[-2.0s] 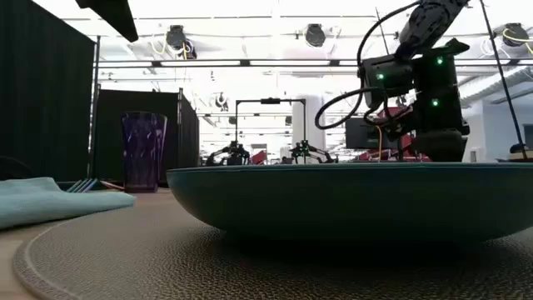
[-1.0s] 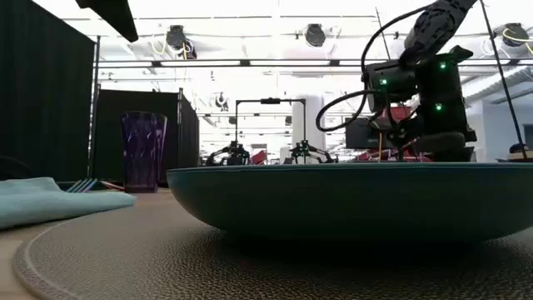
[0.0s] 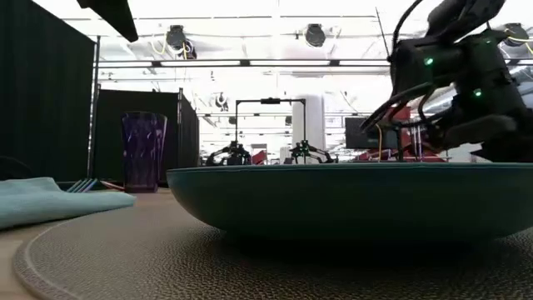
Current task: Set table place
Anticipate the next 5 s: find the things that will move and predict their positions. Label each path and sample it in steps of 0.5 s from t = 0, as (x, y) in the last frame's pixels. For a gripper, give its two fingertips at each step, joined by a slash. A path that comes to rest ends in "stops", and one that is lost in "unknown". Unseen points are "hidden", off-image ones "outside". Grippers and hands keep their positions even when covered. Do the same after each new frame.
left gripper: (132, 42)/(137, 38) (130, 41)/(135, 37) (129, 40)/(134, 37) (132, 39)/(138, 35) (144, 32)/(150, 28) (154, 29)/(160, 25) (162, 30)/(167, 26) (166, 33)/(170, 29) (153, 44)/(156, 39) (142, 53)/(146, 47) (143, 53)/(147, 47)
right gripper: (510, 193)/(521, 190) (529, 184)/(531, 181) (509, 147)/(520, 144) (496, 104)/(508, 102) (499, 52)/(510, 50) (507, 52)/(515, 50) (521, 131)/(525, 129) (531, 194)/(531, 192) (531, 196)/(531, 194) (531, 200)/(531, 198) (531, 209)/(531, 206)

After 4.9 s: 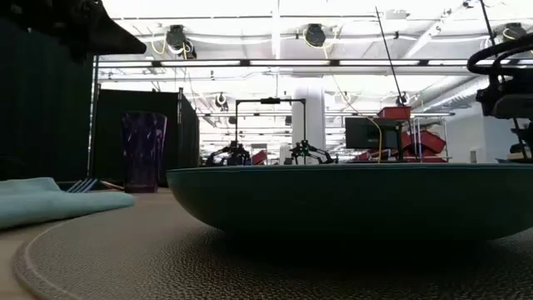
teal plate: (358, 203) (358, 203) (358, 203) (358, 203) (357, 203) (355, 203) (344, 204) stops
round brown placemat: (291, 248) (291, 248) (291, 248) (291, 248) (289, 248) (286, 248) (272, 249) stops
right gripper: (531, 208)/(531, 206) (531, 211)/(531, 209) (531, 212)/(531, 210) (531, 213)/(531, 211) (531, 216)/(531, 213) (531, 218)/(531, 215) (531, 214)/(531, 211) (531, 196)/(531, 193) (475, 123)/(478, 121) (427, 64)/(426, 61) (403, 50)/(395, 45)

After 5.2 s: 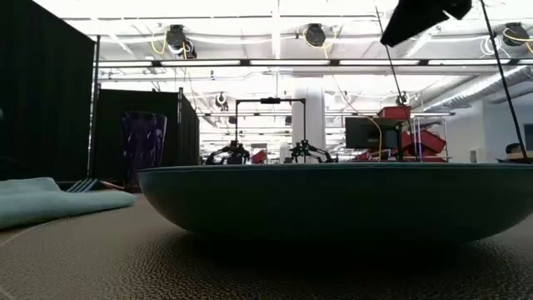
purple cup: (143, 152) (143, 152) (143, 152) (143, 152) (143, 152) (142, 152) (139, 152) (136, 151) (134, 151) stops
iridescent spoon: (148, 186) (148, 186) (148, 186) (148, 186) (148, 186) (148, 186) (149, 186) (164, 181) (197, 168) (231, 156) (238, 111)
left gripper: outside (174, 73)/(181, 74) (174, 131)/(181, 130) (171, 164)/(180, 161) (169, 178)/(179, 175) (167, 187)/(177, 184) (168, 187)/(175, 185) (180, 181)/(185, 179) (208, 166)/(213, 164) (236, 151)/(242, 148) (241, 101)/(245, 99)
right gripper: (391, 47)/(381, 42) (382, 69)/(378, 65) (383, 74)/(379, 71) (386, 76)/(383, 73) (387, 76)/(384, 73) (388, 77)/(385, 73) (389, 77)/(385, 73) (389, 77)/(385, 73) (390, 77)/(386, 74) (391, 77)/(386, 74) (373, 83)/(368, 77)

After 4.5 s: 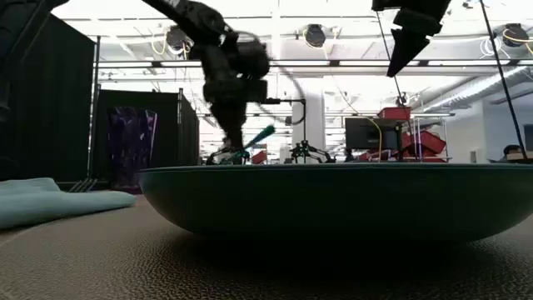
iridescent spoon: (231, 156) (238, 111) (245, 66) (252, 21) (268, 28) (284, 36) (297, 42) (300, 45) (304, 48) (306, 51) (328, 60)
left gripper: (236, 151)/(242, 148) (241, 101)/(245, 99) (245, 50)/(249, 49) (249, 0)/(252, 0) (265, 5)/(268, 4) (281, 11)/(283, 7) (295, 16)/(296, 11) (298, 21)/(300, 16) (301, 27)/(303, 21) (299, 35)/(304, 28) (272, 64)/(279, 54)
right gripper: (391, 77)/(386, 74) (373, 83)/(368, 77) (356, 89)/(349, 80) (339, 95)/(331, 83) (324, 77)/(319, 62) (310, 60)/(307, 41) (298, 46)/(297, 26) (300, 49)/(298, 34) (301, 51)/(299, 42) (303, 54)/(300, 48) (325, 65)/(322, 60)

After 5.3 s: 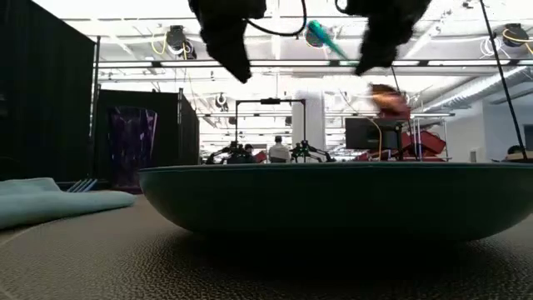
iridescent spoon: (360, 71) (491, 22) (477, 22) (462, 21) (426, 40) (411, 46) (402, 52) (401, 52) (400, 53) (387, 72) (357, 82)
left gripper: (244, 83)/(251, 76) (241, 81)/(246, 73) outside outside (335, 4)/(329, 0) (335, 7)/(331, 0) (335, 10)/(333, 0) (336, 9)/(335, 0) (337, 8)/(337, 0) (329, 20)/(331, 11) (311, 32)/(314, 24)
right gripper: (358, 75)/(355, 71) (441, 46)/(458, 46) (442, 31)/(456, 30) (442, 17)/(453, 13) (411, 37)/(406, 31) (396, 42)/(391, 35) (391, 53)/(386, 46) (384, 51)/(379, 39) (378, 49)/(372, 32) (360, 49)/(360, 27) (382, 38)/(382, 25)

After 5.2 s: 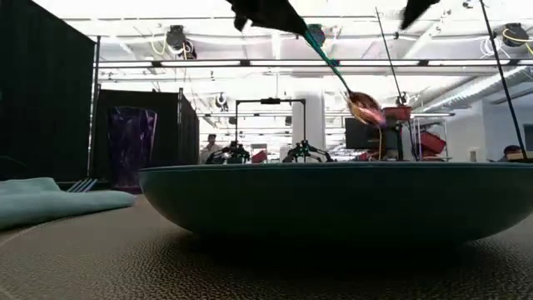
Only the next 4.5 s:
iridescent spoon: (343, 80) (335, 60) hidden hidden hidden hidden hidden hidden hidden hidden
left gripper: (303, 35)/(306, 28) (298, 13)/(301, 8) outside outside outside outside outside outside outside outside
right gripper: (403, 30)/(401, 25) (443, 37)/(439, 29) (417, 57)/(409, 43) (385, 27)/(371, 19) (379, 2)/(366, 0) outside outside outside outside outside

